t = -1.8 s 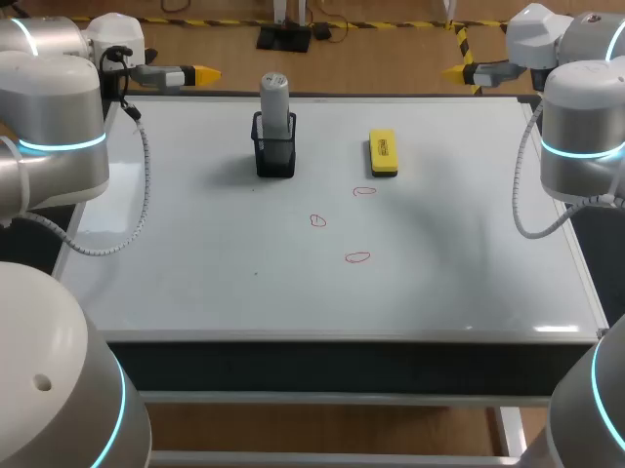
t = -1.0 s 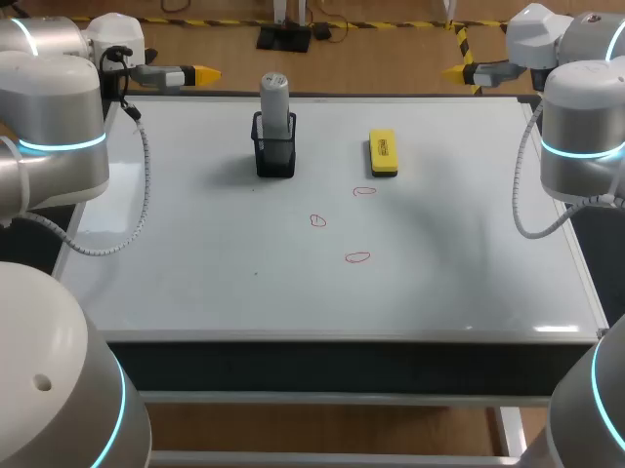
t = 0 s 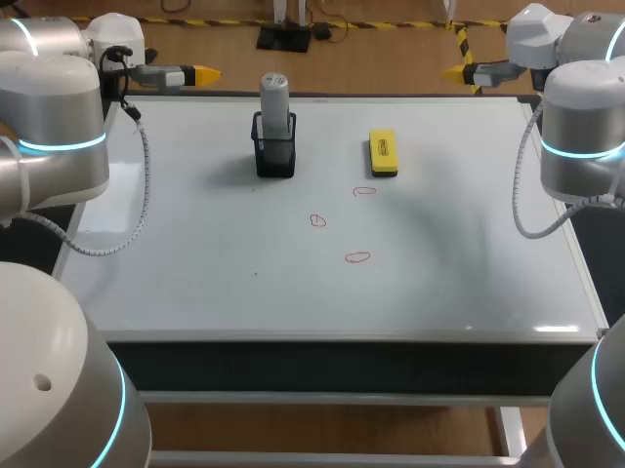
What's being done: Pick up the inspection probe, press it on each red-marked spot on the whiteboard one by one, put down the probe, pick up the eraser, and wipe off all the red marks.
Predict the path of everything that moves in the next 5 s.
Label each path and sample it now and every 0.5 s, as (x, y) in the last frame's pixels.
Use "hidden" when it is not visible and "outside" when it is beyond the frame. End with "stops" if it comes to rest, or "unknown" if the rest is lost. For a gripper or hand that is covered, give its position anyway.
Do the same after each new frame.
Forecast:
robot's left gripper: (184, 62) (184, 62) (188, 63) (223, 78) (245, 95) (261, 101) (272, 94) (285, 92) (290, 97) stops

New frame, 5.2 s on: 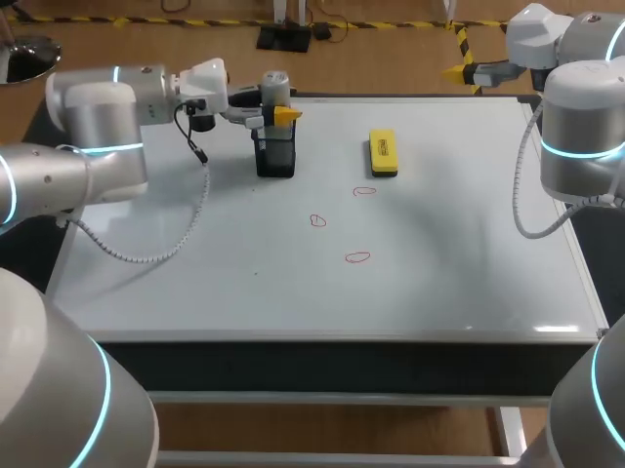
grey cylindrical inspection probe: (276, 119) (277, 107) (273, 87) (245, 87) (214, 104) (184, 126) (175, 130) stops
robot's left gripper: (290, 99) (291, 87) (287, 67) (263, 59) (227, 83) (193, 104) (185, 109) stops
robot's right gripper: (473, 52) (473, 52) (473, 52) (473, 52) (473, 52) (473, 52) (473, 52) (443, 48) (401, 63) (387, 81) (383, 80)

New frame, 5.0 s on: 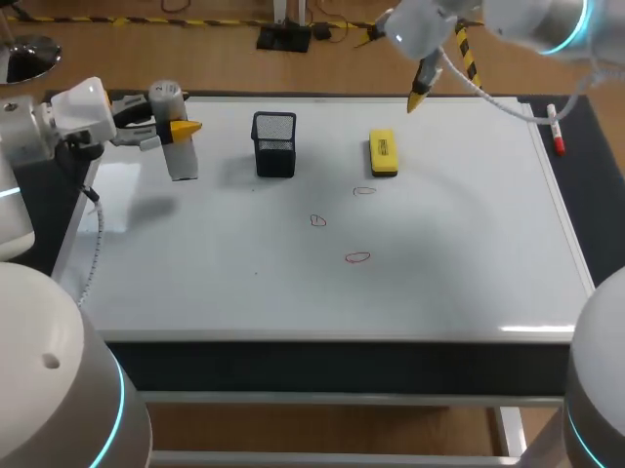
grey cylindrical inspection probe: (174, 131) (174, 131) (174, 131) (174, 131) (174, 131) (174, 131) (174, 131) (174, 131) (174, 131) (174, 131) (189, 137)
yellow whiteboard eraser: (383, 153) (383, 153) (383, 153) (383, 153) (383, 153) (383, 153) (386, 152) (409, 138) (459, 139) (483, 144) (484, 144)
robot's right gripper: (383, 80) (382, 113) (386, 129) (389, 141) (386, 148) (386, 152) (387, 153) (412, 139) (459, 139) (483, 145) (485, 144)

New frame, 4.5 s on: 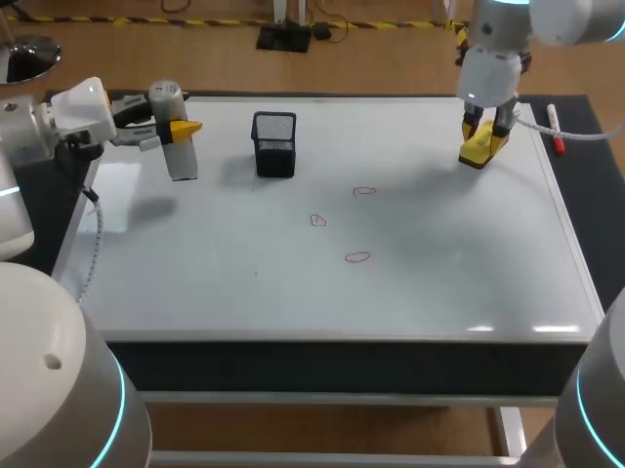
grey cylindrical inspection probe: (174, 131) (189, 137) (205, 144) (266, 164) (302, 176) (310, 179) (314, 179) (315, 178) (313, 175) (290, 164) (240, 151)
robot's left gripper: (186, 109) (186, 109) (217, 123) (279, 144) (317, 156) (326, 160) (329, 160) (330, 159) (331, 157) (306, 141) (251, 126)

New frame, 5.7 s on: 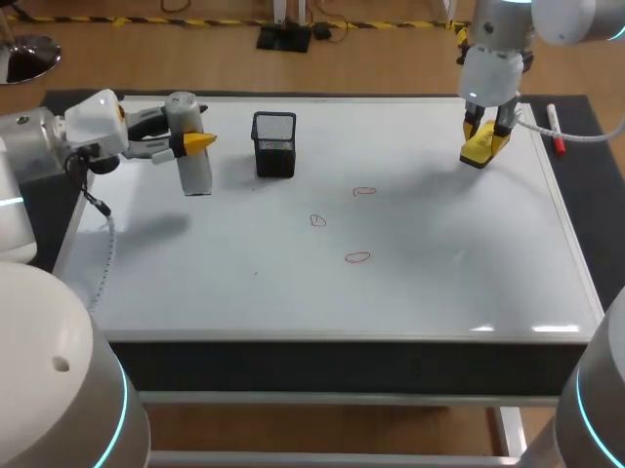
yellow whiteboard eraser: (484, 144) (472, 149) (411, 174) (354, 208) (327, 215) (308, 220) (324, 215) (338, 207) (373, 181) (436, 162) (487, 158)
robot's right gripper: (485, 144) (478, 143) (415, 177) (351, 211) (312, 221) (306, 223) (322, 217) (340, 212) (370, 182) (439, 158) (492, 160)

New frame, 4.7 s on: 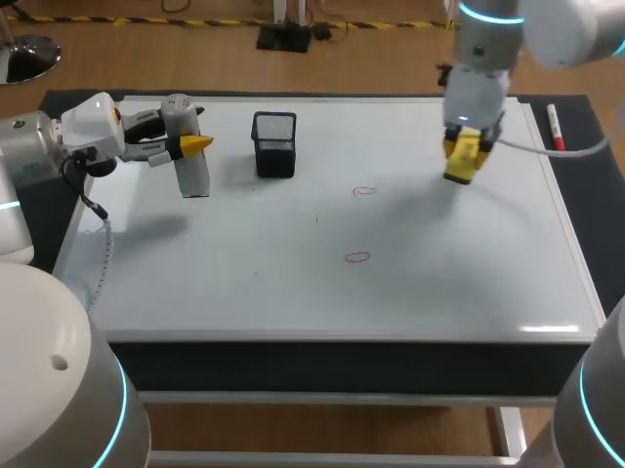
grey cylindrical inspection probe: (186, 145) (186, 145) (191, 146) (214, 152) (246, 157) (286, 160) (319, 164) (345, 160) (359, 154) (366, 145) (366, 147)
yellow whiteboard eraser: (465, 158) (495, 158) stops
robot's left gripper: (198, 122) (198, 122) (198, 122) (220, 132) (261, 134) (306, 144) (337, 149) (362, 140) (377, 132) (382, 123) (381, 125)
robot's right gripper: (467, 159) (496, 159) stops

